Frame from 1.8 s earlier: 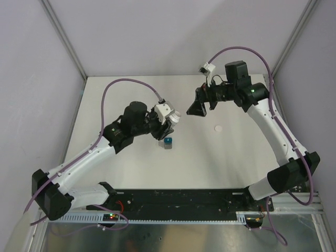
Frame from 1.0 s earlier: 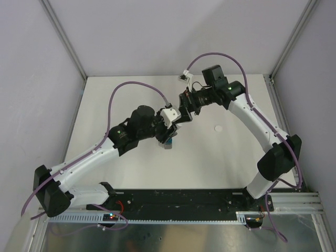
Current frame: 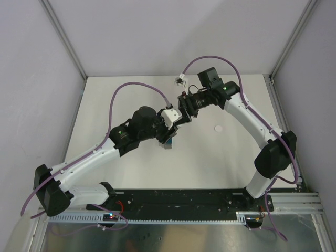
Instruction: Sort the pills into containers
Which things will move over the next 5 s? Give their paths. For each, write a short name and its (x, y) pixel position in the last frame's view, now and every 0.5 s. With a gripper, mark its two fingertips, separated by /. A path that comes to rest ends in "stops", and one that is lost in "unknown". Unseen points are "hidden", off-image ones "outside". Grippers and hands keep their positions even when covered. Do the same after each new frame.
white pill bottle with blue label: (176, 124) (177, 122) (178, 118) (179, 114) (179, 113) (180, 112) (180, 114) (172, 114) (159, 109) (146, 101) (144, 97)
robot's left gripper: (170, 124)/(176, 133) (171, 118)/(177, 128) (170, 110)/(181, 126) (172, 107)/(184, 124) (176, 111)/(183, 120) (178, 111)/(184, 120) (178, 112)/(184, 122) (170, 113)/(177, 123) (155, 110)/(162, 118) (140, 102)/(149, 109) (140, 98)/(149, 105)
robot's right gripper: (173, 124)/(175, 120) (175, 119)/(177, 115) (180, 114)/(181, 111) (181, 110)/(182, 109) (182, 109)/(182, 109) (183, 109)/(183, 109) (184, 112)/(185, 109) (187, 111)/(190, 106) (188, 108)/(194, 102) (177, 121)/(185, 114) (167, 141)/(172, 130)

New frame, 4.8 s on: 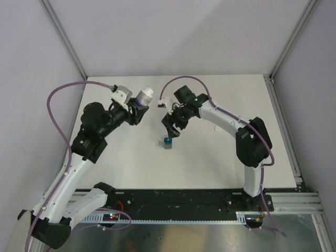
robot's right gripper: (170, 137)/(176, 126) (165, 150)/(169, 137) (161, 147)/(165, 134) (160, 142)/(164, 129) (161, 138)/(166, 126) (164, 135)/(170, 124) (165, 141)/(169, 130) (162, 141)/(165, 130) (163, 143)/(165, 132) (170, 148)/(172, 138) (172, 152)/(175, 141)

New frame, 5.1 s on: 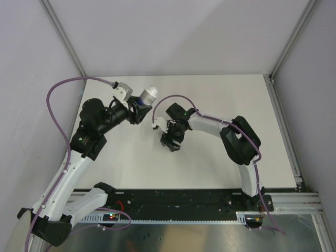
white pill bottle with blue label: (148, 97) (148, 97) (148, 97) (148, 97) (147, 101) (147, 105) (147, 107) (148, 110) (148, 115) (155, 126) (162, 134)
teal and grey pill box: (169, 141) (170, 142) (170, 142) (171, 141) (181, 140) (187, 143) (185, 142) (183, 143) stops
robot's left gripper: (143, 99)/(151, 106) (143, 99)/(151, 106) (143, 99)/(151, 106) (143, 99)/(151, 106) (142, 102)/(151, 109) (142, 107)/(150, 113) (142, 108)/(150, 115) (142, 111)/(150, 117) (143, 115)/(151, 122) (151, 125)/(156, 134) (158, 132)/(161, 141)
robot's right gripper: (172, 150)/(175, 139) (171, 147)/(172, 134) (170, 147)/(170, 137) (171, 145)/(172, 138) (185, 145)/(189, 139) (188, 148)/(193, 143) (184, 147)/(191, 141) (181, 150)/(189, 143) (181, 148)/(189, 141) (192, 132)/(203, 125) (203, 123)/(219, 114)

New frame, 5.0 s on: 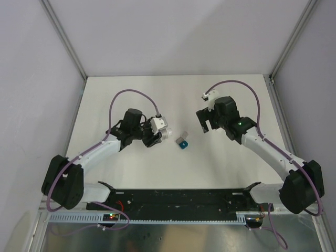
white pill bottle with blue label: (162, 134) (166, 134) (170, 136) (172, 138) stops
robot's left gripper: (158, 132)/(161, 141) (162, 132)/(165, 141) (166, 132)/(168, 141) (168, 135)/(170, 144) stops

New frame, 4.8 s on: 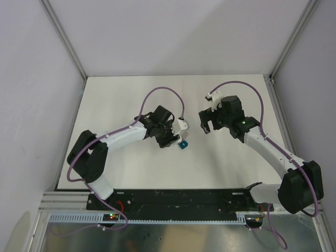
white pill bottle with blue label: (174, 136) (174, 135) (174, 135) (174, 135) (174, 135) (174, 134) (174, 134) (174, 135) (173, 135) (172, 127) (174, 120)
robot's left gripper: (167, 137)/(170, 146) (167, 137)/(169, 146) (166, 137)/(169, 146) (167, 136)/(169, 145) (166, 136)/(169, 145) (167, 136)/(169, 144) (167, 136)/(169, 144) (167, 135)/(170, 144) (165, 136)/(168, 145) (166, 128)/(171, 137) (168, 119)/(173, 128)
robot's right gripper: (202, 125)/(217, 117) (202, 125)/(217, 117) (202, 125)/(217, 117) (202, 125)/(217, 117) (202, 125)/(217, 117) (202, 125)/(217, 117) (202, 125)/(218, 117) (202, 125)/(218, 117) (202, 126)/(216, 118) (197, 128)/(210, 118) (189, 126)/(197, 115)

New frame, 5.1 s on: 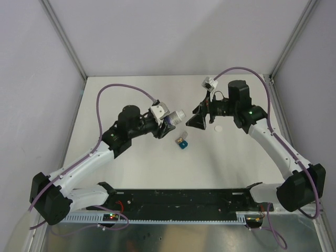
robot's right gripper: (186, 123)/(193, 112) (179, 122)/(183, 115) (177, 122)/(182, 115) (178, 122)/(183, 114) (178, 123)/(183, 114) (181, 124)/(187, 113) (198, 119)/(210, 108) (211, 128)/(225, 120) (213, 135)/(226, 129) (214, 132)/(226, 127) (214, 131)/(223, 128)

